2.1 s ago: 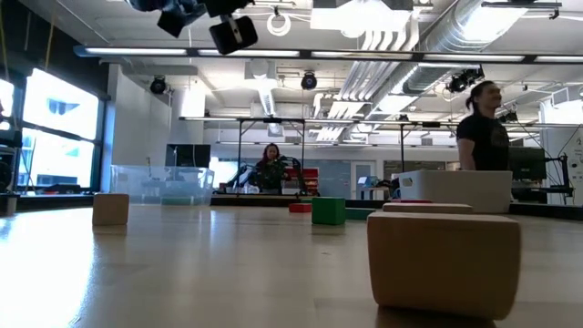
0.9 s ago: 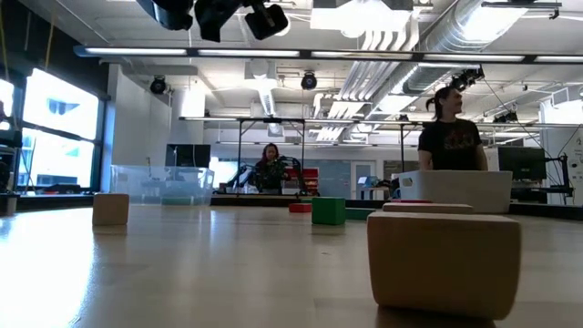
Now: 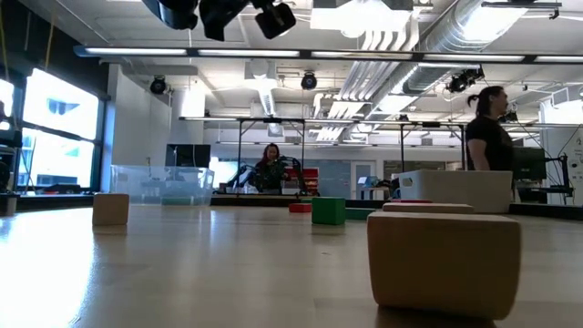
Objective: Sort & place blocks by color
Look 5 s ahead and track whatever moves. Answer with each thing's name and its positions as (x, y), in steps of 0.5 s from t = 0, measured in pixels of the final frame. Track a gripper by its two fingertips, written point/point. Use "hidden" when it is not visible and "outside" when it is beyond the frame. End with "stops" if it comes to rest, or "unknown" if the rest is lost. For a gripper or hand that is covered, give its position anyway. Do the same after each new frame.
plain wooden block: hidden (293, 1) (311, 9) (357, 24) (445, 42) hidden hidden hidden hidden hidden hidden
robot's left gripper: outside outside (308, 3)/outside (306, 10)/outside (294, 62)/(293, 43) (272, 92)/(273, 77) (237, 74)/(238, 60) (206, 67)/(206, 55) (168, 77)/(169, 69) (169, 82)/(172, 77) (168, 91)/(172, 88)
robot's right gripper: outside outside outside (350, 18)/(349, 22) (470, 35)/(470, 40) outside outside outside outside (453, 39)/(457, 48) (376, 97)/(381, 106)

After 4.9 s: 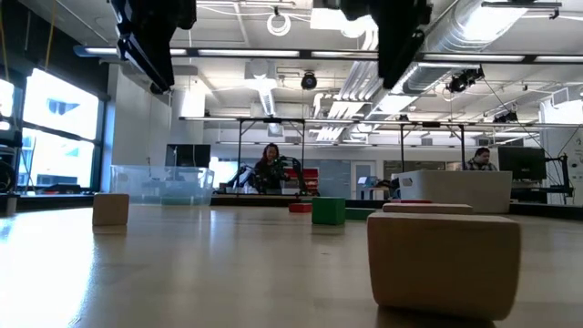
flat green block: (362, 214) (362, 214) (362, 214) (361, 214) (360, 214) (340, 189) (289, 129) (274, 94) (268, 74) stops
robot's left gripper: (167, 90)/(171, 87) (169, 97)/(175, 94) (174, 100)/(182, 98) (181, 100)/(189, 97) (183, 100)/(190, 98) (192, 100)/(201, 94) (203, 95)/(217, 82) (229, 76)/(240, 61) (254, 75)/(263, 58) (266, 82)/(273, 68) (270, 76)/(270, 75)
robot's right gripper: (384, 81)/(389, 91) (348, 141)/(355, 146) (346, 184)/(351, 185) (354, 211)/(359, 210) (355, 219)/(358, 219) (337, 197)/(340, 198) (295, 133)/(296, 134) (277, 94)/(278, 95) (272, 77)/(274, 77) (272, 76)/(274, 76) (275, 81)/(278, 80)

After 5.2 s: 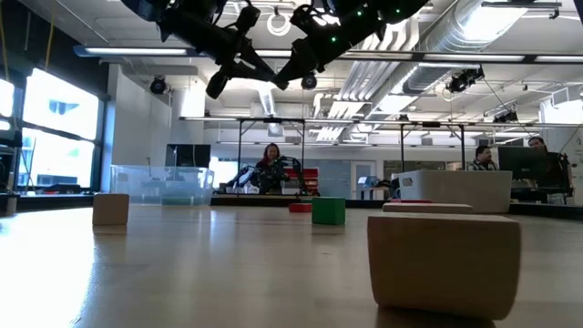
flat green block: (271, 78) (256, 88) (215, 115) (183, 149) (177, 169) (170, 184) stops
robot's left gripper: (269, 77)/(270, 75) (262, 82)/(263, 81) (210, 118)/(212, 117) (180, 137)/(181, 137) (174, 160)/(177, 160) (174, 161)/(184, 161) (189, 127)/(199, 126) (196, 87)/(206, 81) (199, 85)/(208, 79) (209, 82)/(218, 76) (222, 74)/(232, 65)
robot's right gripper: (275, 81)/(279, 80) (286, 93)/(291, 92) (292, 102)/(298, 101) (288, 99)/(293, 100) (286, 97)/(290, 100) (288, 101)/(292, 102) (282, 106)/(284, 106) (284, 111)/(287, 111) (292, 137)/(297, 140) (308, 141)/(319, 150) (317, 91)/(332, 102)

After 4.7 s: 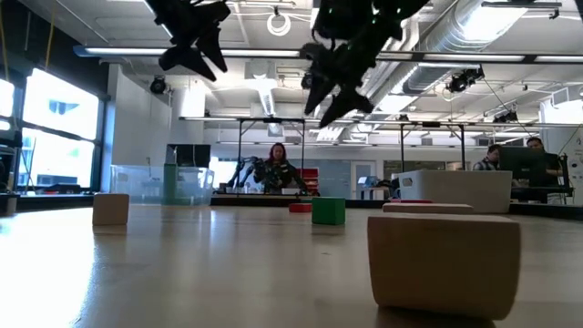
robot's left gripper: (216, 78)/(224, 71) (232, 63)/(243, 53) (262, 76)/(273, 66) (284, 127)/(297, 120) (286, 175)/(302, 170) (291, 193)/(307, 188) (295, 191)/(310, 186) (293, 199)/(309, 197) (295, 202)/(310, 196) (289, 207)/(306, 200) (278, 207)/(295, 203)
robot's right gripper: (307, 116)/(320, 127) (322, 83)/(338, 93) (342, 81)/(360, 88) (367, 99)/(385, 101) (368, 100)/(385, 102) (368, 100)/(385, 102) (367, 100)/(385, 102) (366, 100)/(383, 103) (365, 100)/(382, 104) stops

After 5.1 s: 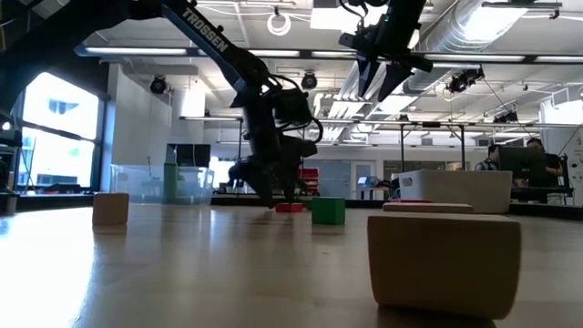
red rectangular block: (289, 208) (281, 208) (281, 208) (281, 208) (276, 207) (274, 189) (277, 131) (278, 82) (286, 41) (297, 1) (300, 1)
robot's left gripper: (270, 208)/(286, 204) (267, 194)/(284, 190) (272, 199)/(289, 197) (269, 209)/(286, 208) (267, 210)/(272, 210) (268, 192)/(272, 188) (269, 140)/(272, 134) (272, 85)/(274, 76) (278, 32)/(277, 19) outside outside
robot's right gripper: (362, 98)/(379, 101) (362, 98)/(378, 101) (362, 98)/(378, 101) (362, 98)/(378, 101) (362, 98)/(378, 101) (357, 94)/(372, 99) (334, 71)/(342, 82) (319, 49)/(315, 56) (301, 13)/(293, 20) outside/(288, 4) outside

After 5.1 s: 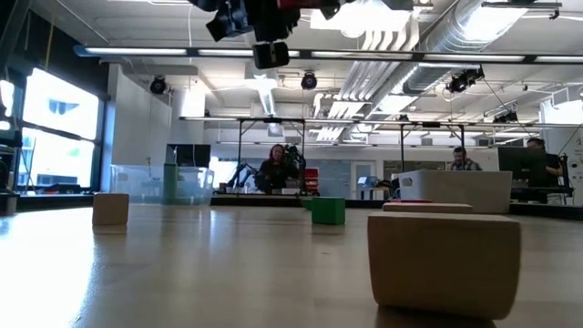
red rectangular block: (301, 1) (319, 22) (344, 48) (392, 97) (424, 130) (436, 145) (441, 163) hidden hidden hidden hidden
robot's left gripper: (297, 4)/outside (305, 26)/(303, 0) (298, 57)/(298, 33) (262, 83)/(264, 71) (246, 52)/(248, 38) (227, 68)/(233, 58) (224, 73)/(231, 65) (214, 74)/(221, 67) (205, 56)/(212, 49) stops
robot's right gripper: outside (305, 16)/(304, 19) (336, 58)/(337, 60) (394, 111)/(397, 111) (427, 139)/(431, 138) (434, 147)/(437, 146) (436, 153)/(442, 151) (412, 147)/(428, 147) (352, 121)/(369, 130) (326, 83)/(339, 98) (328, 73)/(342, 93)

